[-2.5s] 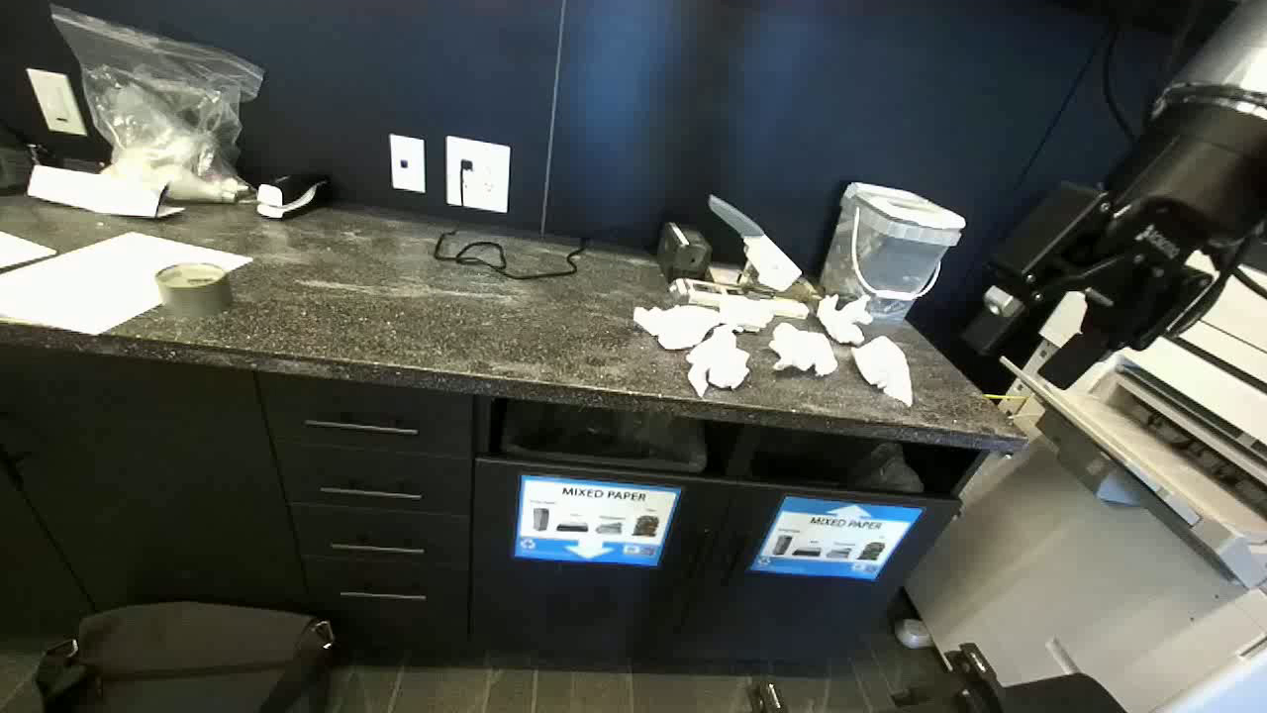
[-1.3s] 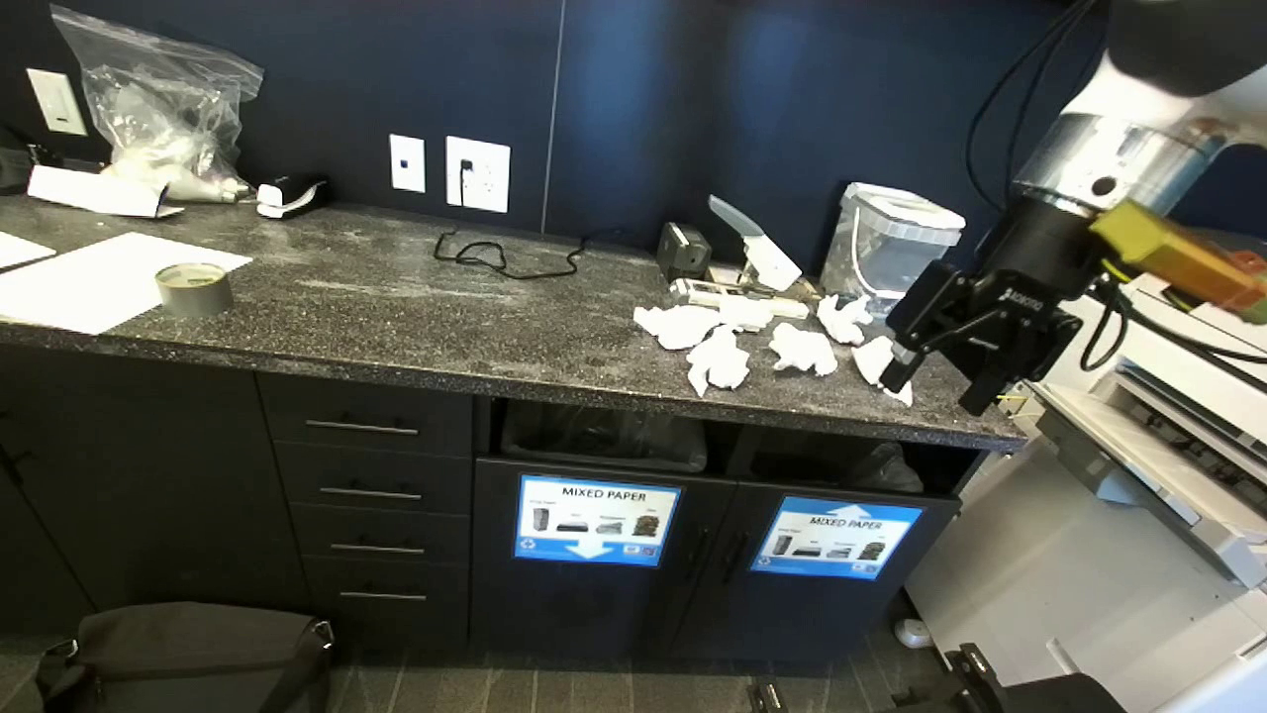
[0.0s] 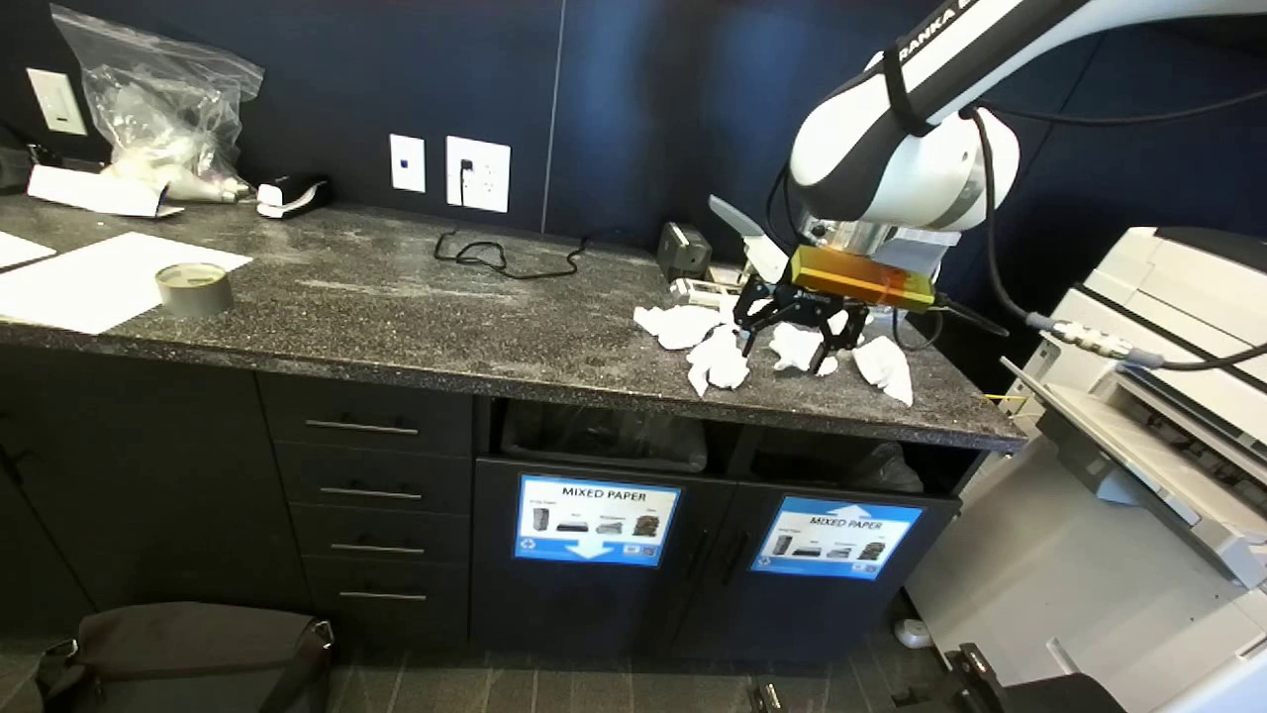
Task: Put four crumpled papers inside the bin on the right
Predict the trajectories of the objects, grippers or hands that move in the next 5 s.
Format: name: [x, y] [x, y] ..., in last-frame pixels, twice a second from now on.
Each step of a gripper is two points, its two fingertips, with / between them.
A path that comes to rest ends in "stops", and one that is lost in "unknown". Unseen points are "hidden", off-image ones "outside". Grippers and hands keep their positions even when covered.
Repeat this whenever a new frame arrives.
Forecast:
crumpled white paper: [717, 360] [717, 360] [717, 360] [717, 361] [717, 362] [726, 367] [735, 371] [750, 379] [787, 405] [821, 464] [827, 505]
gripper: [811, 367]/[748, 354] [786, 363]/[729, 347] [763, 362]/[712, 346] [749, 370]/[700, 354] [744, 373]/[699, 359] [730, 371]/[711, 366] [729, 375]/[722, 374] [747, 387]/[739, 387] [782, 415]/[774, 414] [818, 469]/[810, 469] [819, 505]/[811, 504]

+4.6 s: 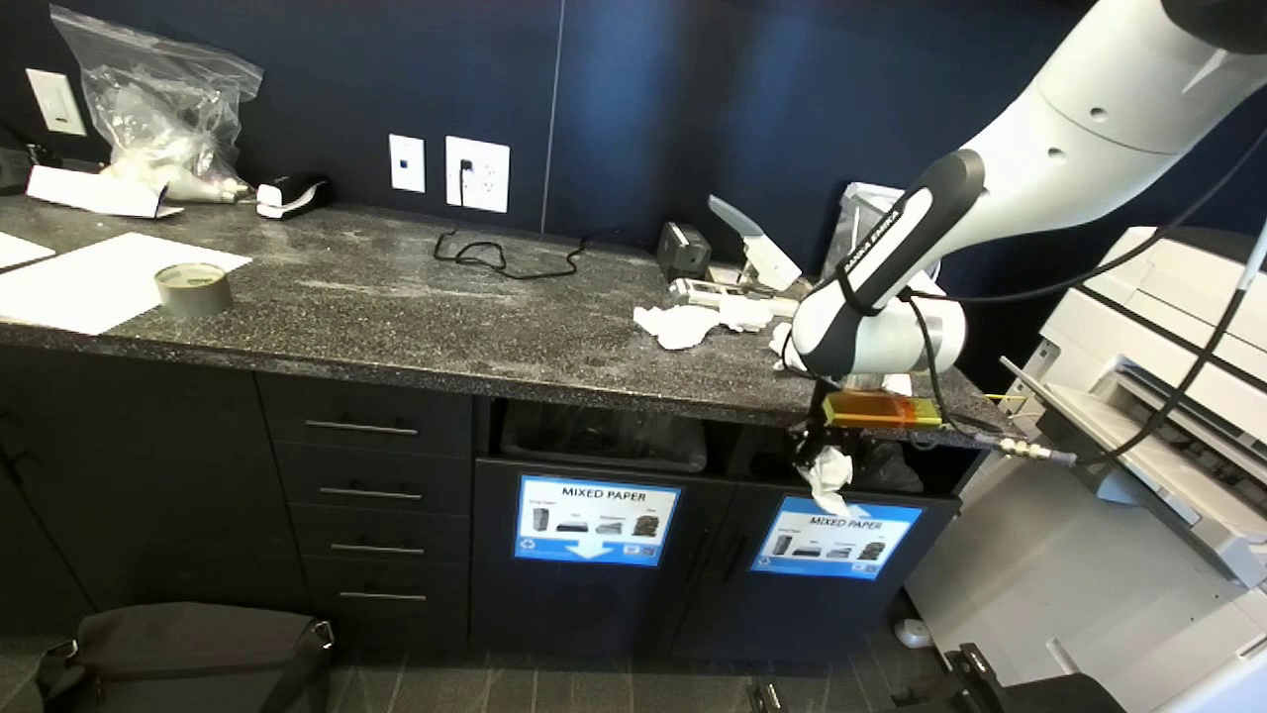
crumpled white paper: [827, 477] [826, 512] [819, 536] [816, 535] hidden hidden hidden hidden hidden hidden hidden
gripper: [821, 482]/[813, 481] [816, 509]/[808, 509] [816, 529]/[809, 528] [817, 514]/[810, 512] [811, 485]/[805, 483] [806, 484]/[800, 482] [806, 481]/[800, 479] [807, 475]/[801, 472] [812, 475]/[796, 468] [826, 475]/[786, 460] [824, 473]/[782, 458]

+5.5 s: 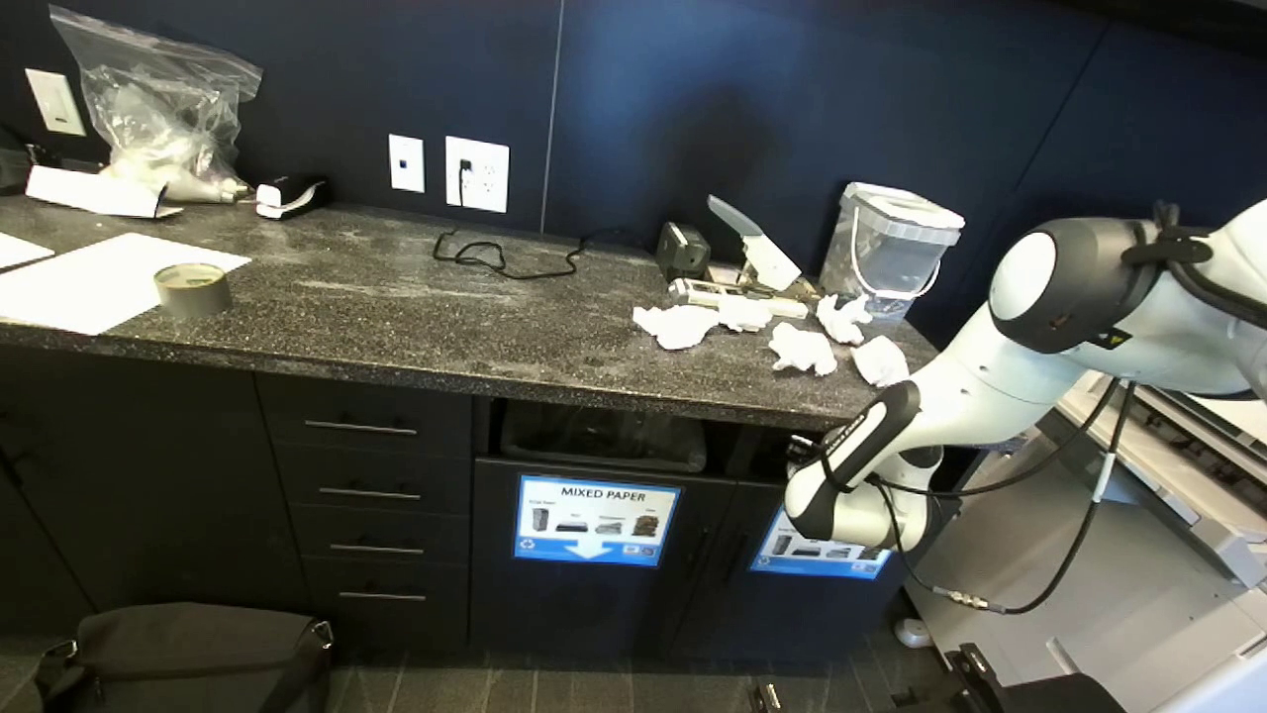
crumpled white paper: [804, 481] [800, 486] [796, 491] [810, 481] hidden [790, 469] [778, 467] [777, 467] [778, 467] [772, 465] [766, 463]
gripper: [818, 470]/[777, 456] [815, 471]/[774, 457] [806, 473]/[782, 465] [807, 458]/[800, 456] [808, 453]/[803, 452] [781, 446]/[777, 446] [767, 452]/[763, 452] [767, 449]/[759, 452] [788, 447]/[759, 458] [813, 441]/[774, 458] [830, 453]/[789, 470]

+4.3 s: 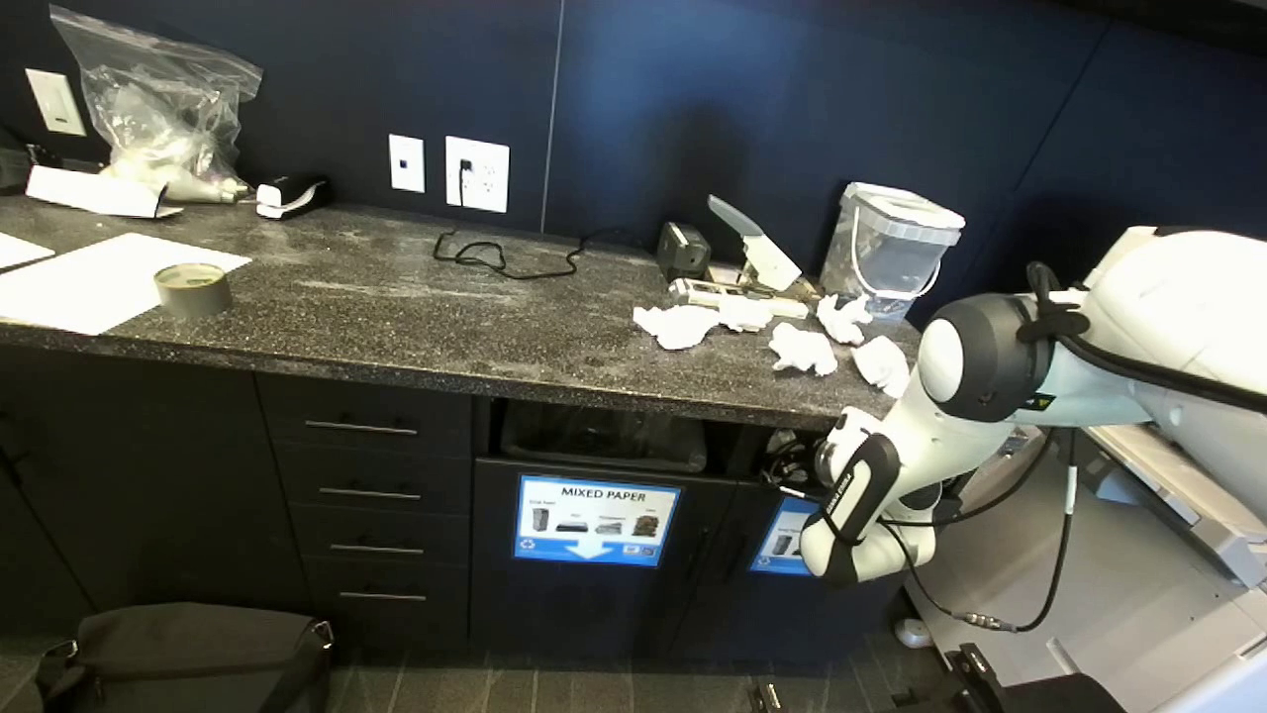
gripper: [806, 442]/[768, 458] [822, 449]/[782, 467] [852, 447]/[807, 463] [858, 436]/[817, 456] [838, 362]/[796, 372] [786, 317]/[741, 316] [754, 317]/[703, 306] [722, 316]/[675, 294] [707, 321]/[667, 296] [702, 337]/[665, 313] [703, 337]/[674, 318]

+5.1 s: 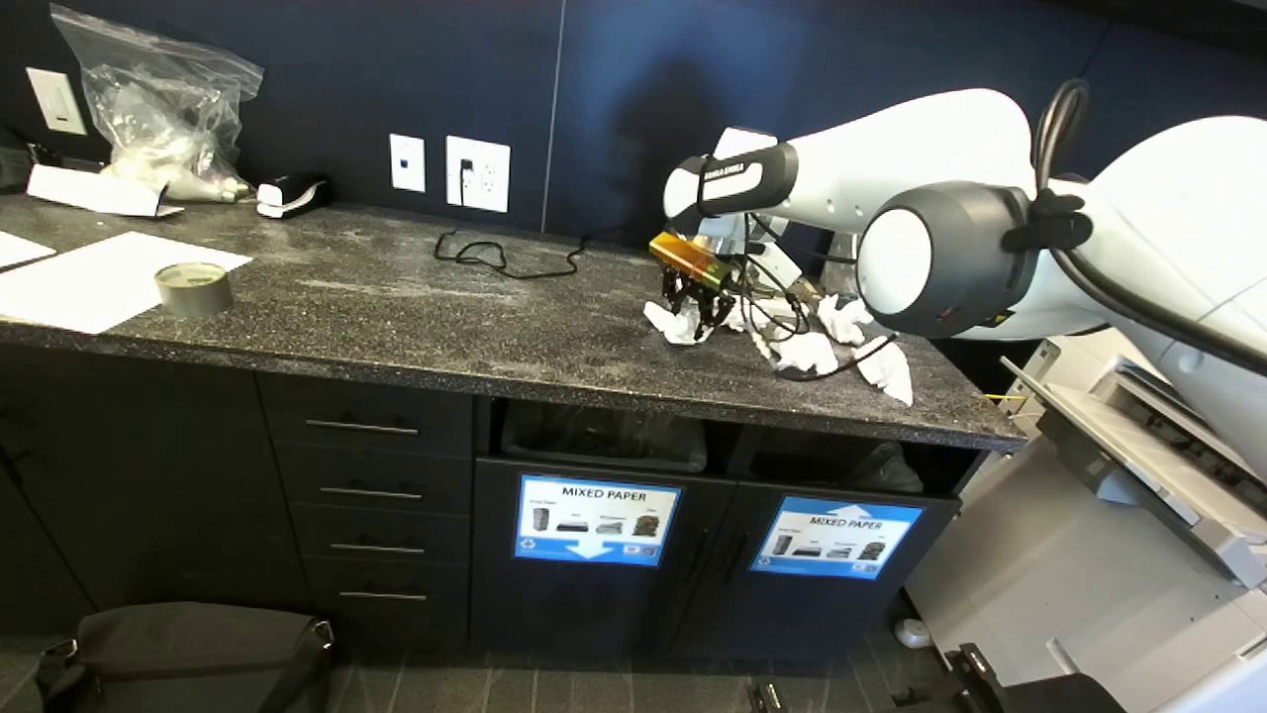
crumpled white paper: [679, 323] [680, 324] [685, 329] [697, 337] [717, 349] [748, 373] [780, 400] [816, 480] [837, 518] [835, 515] [826, 501]
gripper: [701, 336]/[677, 322] [695, 333]/[686, 329] [702, 336]/[693, 334] [712, 339]/[702, 338] [725, 352]/[716, 352] [749, 375]/[741, 375] [784, 400]/[776, 401] [820, 475]/[811, 476] [838, 519]/[829, 521] [833, 521]/[823, 523] [820, 510]/[811, 511]

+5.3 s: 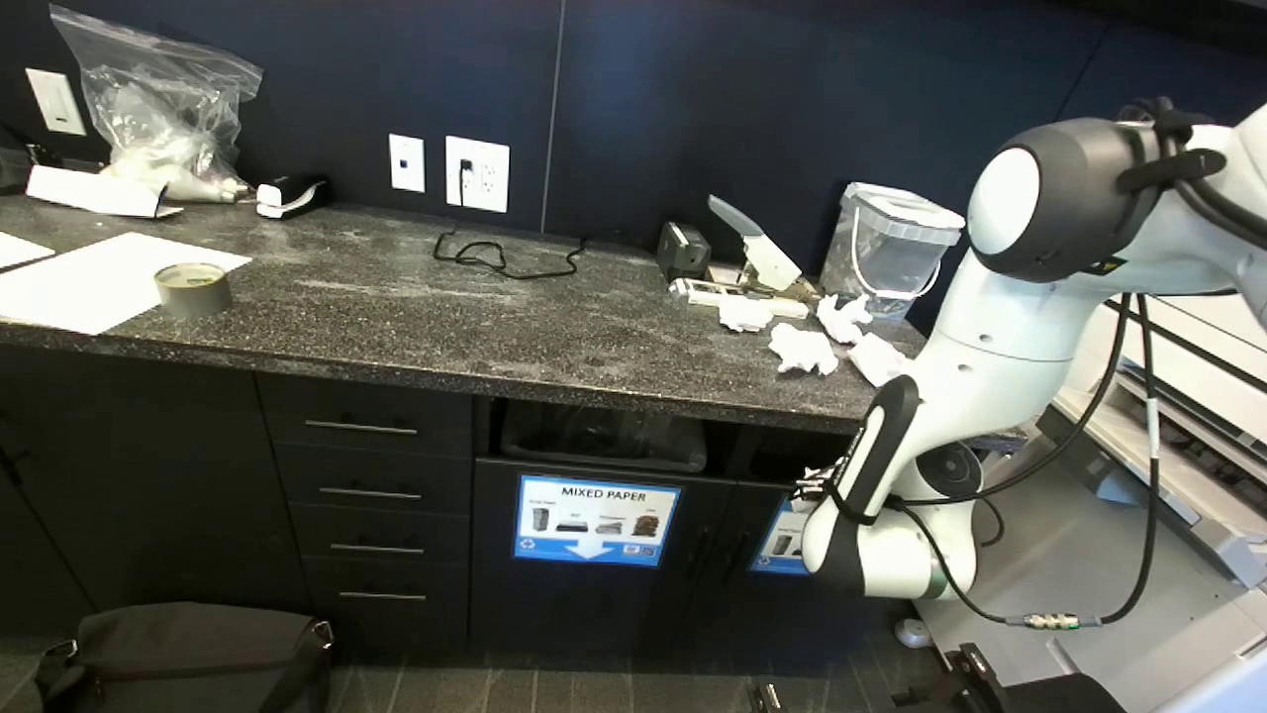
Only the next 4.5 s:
crumpled white paper: [820, 491] [808, 478] [801, 469] [798, 463] [792, 460] [786, 461] hidden hidden hidden hidden
gripper: [821, 495]/[812, 495] [817, 475]/[808, 475] [808, 471]/[799, 470] [808, 465]/[799, 464] [806, 444]/[798, 444] [804, 444]/[785, 443] [814, 452]/[771, 450] [827, 460]/[783, 459] [843, 461]/[797, 462] [870, 462]/[821, 467]

